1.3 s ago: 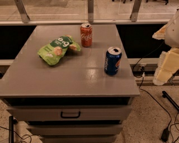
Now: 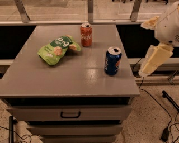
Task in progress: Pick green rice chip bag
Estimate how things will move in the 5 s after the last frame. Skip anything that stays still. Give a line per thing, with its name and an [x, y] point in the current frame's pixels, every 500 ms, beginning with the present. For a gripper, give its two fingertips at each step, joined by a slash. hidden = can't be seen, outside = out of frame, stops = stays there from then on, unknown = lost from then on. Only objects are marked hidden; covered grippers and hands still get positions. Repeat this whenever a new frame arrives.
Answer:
robot gripper: [141, 25]/[142, 75] [129, 16]/[128, 66] [116, 6]/[115, 57] [102, 1]/[99, 52] [85, 0]/[84, 48] [84, 0]/[83, 49] [84, 5]/[84, 53] [79, 11]/[82, 56] [73, 15]/[78, 58] [67, 20]/[74, 59] [64, 22]/[72, 59]

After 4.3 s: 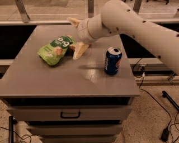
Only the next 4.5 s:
green rice chip bag: [58, 50] [58, 50] [58, 50] [58, 50] [57, 50] [56, 49] [55, 46] [55, 42] [54, 39] [52, 31]
robot gripper: [67, 19]/[75, 59] [65, 21]/[73, 59] [63, 23]/[72, 60] [63, 24]/[71, 60] [63, 28]/[69, 55] [64, 35]/[67, 49] [64, 34]/[67, 44] [64, 30]/[67, 39] [64, 25]/[67, 34] [61, 17]/[65, 27]

